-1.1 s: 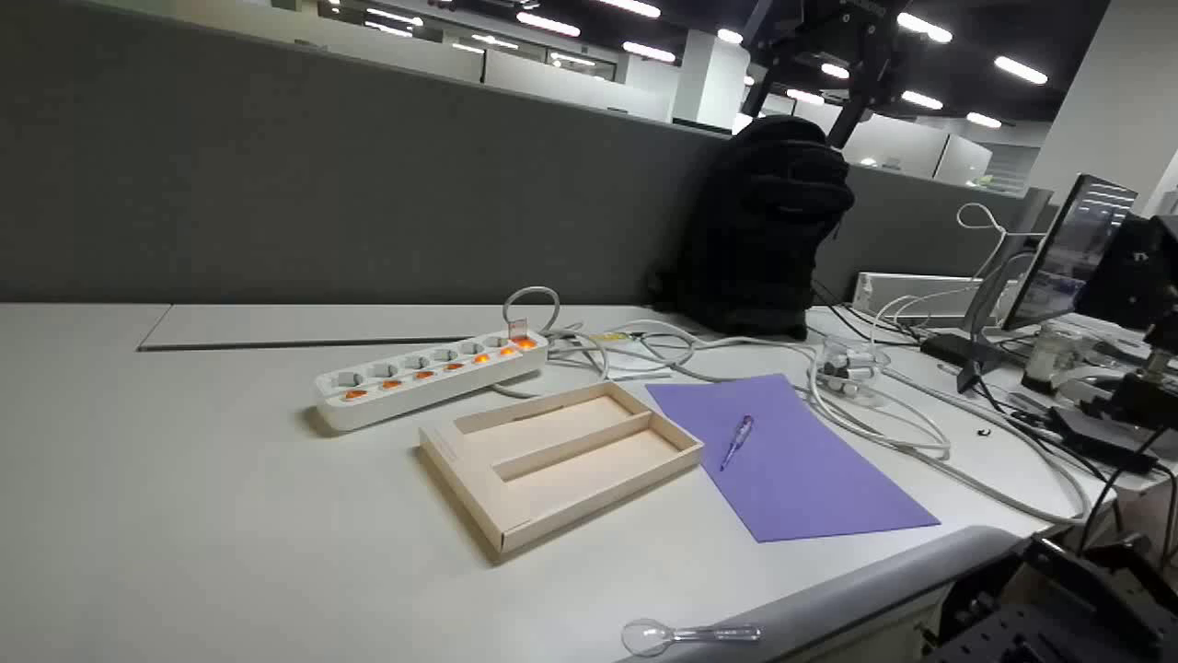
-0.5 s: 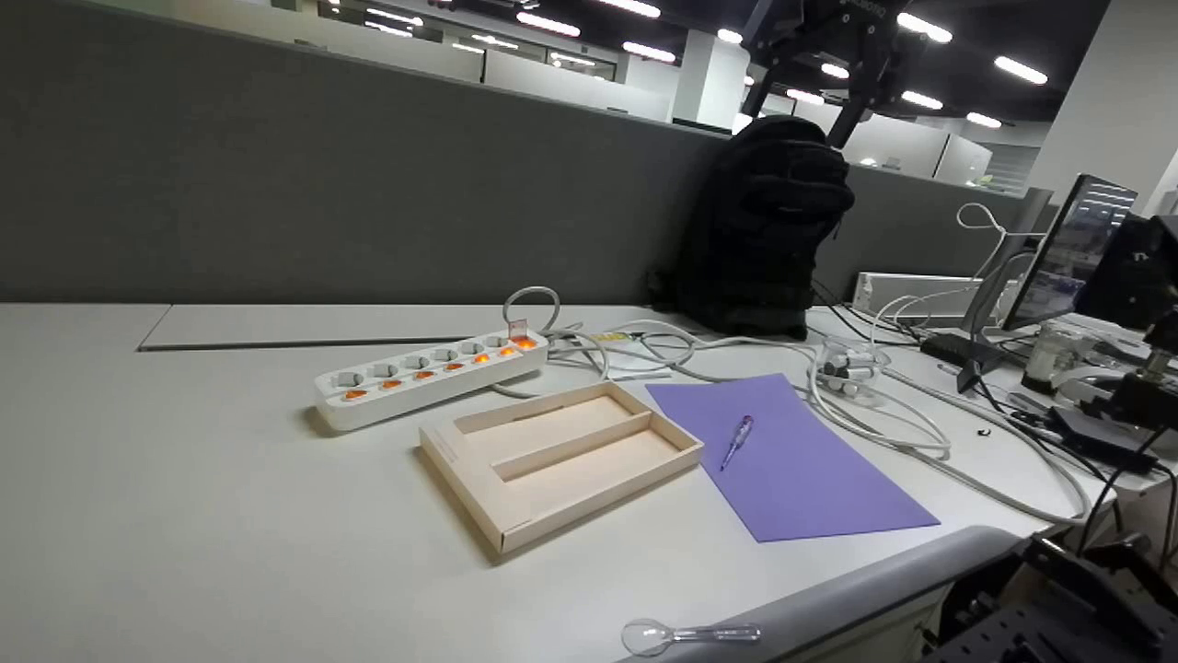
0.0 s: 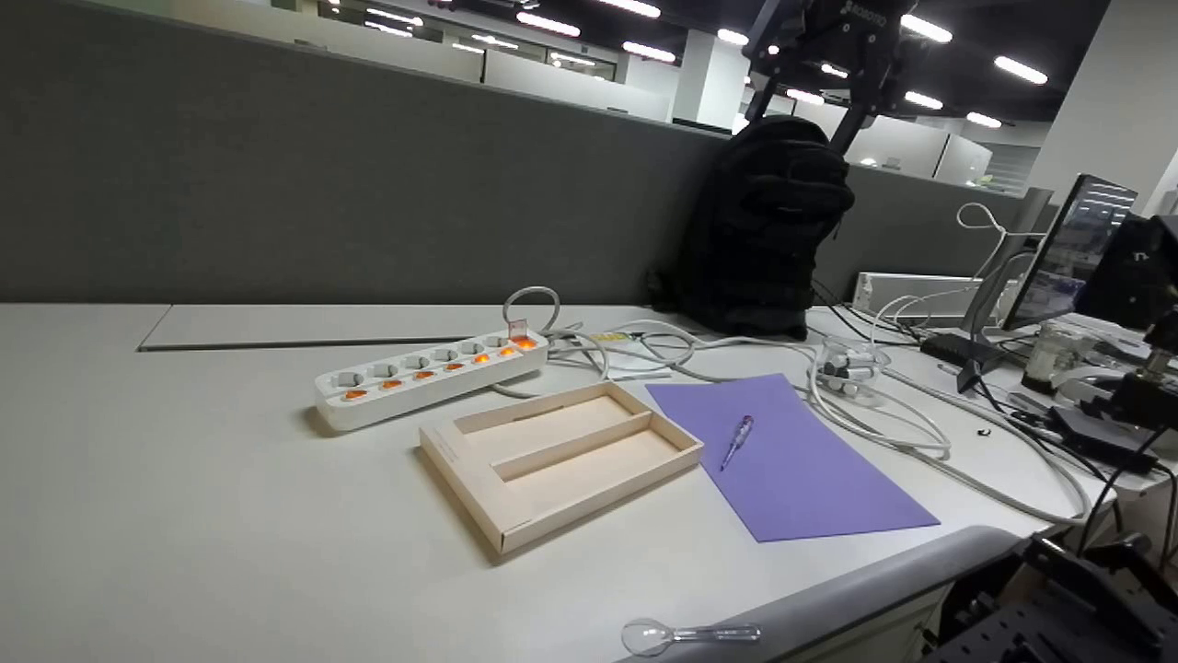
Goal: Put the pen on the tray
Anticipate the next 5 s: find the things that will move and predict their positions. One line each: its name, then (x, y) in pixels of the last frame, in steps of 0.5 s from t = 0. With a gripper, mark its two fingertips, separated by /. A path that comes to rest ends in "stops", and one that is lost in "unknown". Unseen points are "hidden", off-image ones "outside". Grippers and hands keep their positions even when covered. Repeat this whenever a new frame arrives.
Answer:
gripper: (832, 149)/(756, 123) (847, 202)/(774, 180) (836, 262)/(765, 242) (834, 323)/(761, 303) (841, 343)/(766, 323) (842, 361)/(769, 340) (827, 388)/(758, 366) (797, 403)/(733, 378) (798, 420)/(736, 397) (789, 429)/(734, 410) (767, 430)/(745, 422)

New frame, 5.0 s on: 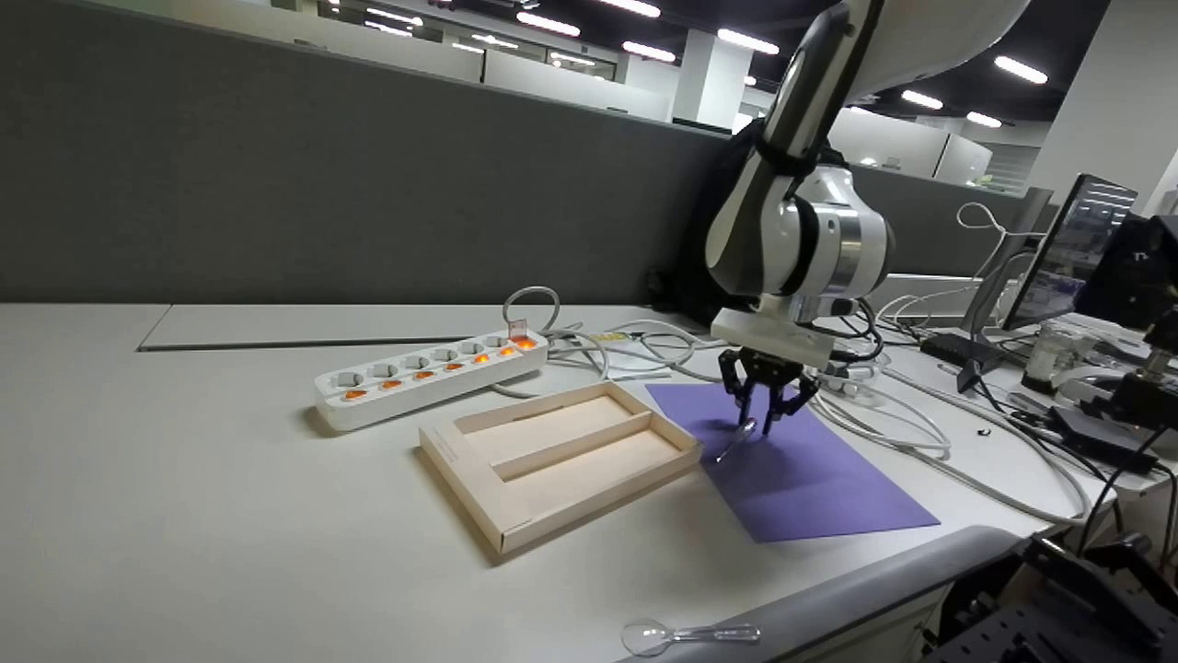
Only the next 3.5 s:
clear pen: (738, 438) (714, 412) (690, 385) (663, 387) (635, 389) (614, 392) (605, 397) (597, 401)
gripper: (767, 430)/(745, 422) (737, 411)/(727, 406) (710, 373)/(700, 368) (679, 384)/(668, 379) (640, 380)/(630, 374) (645, 381)/(636, 375) (633, 380)/(624, 374) (639, 385)/(607, 361)

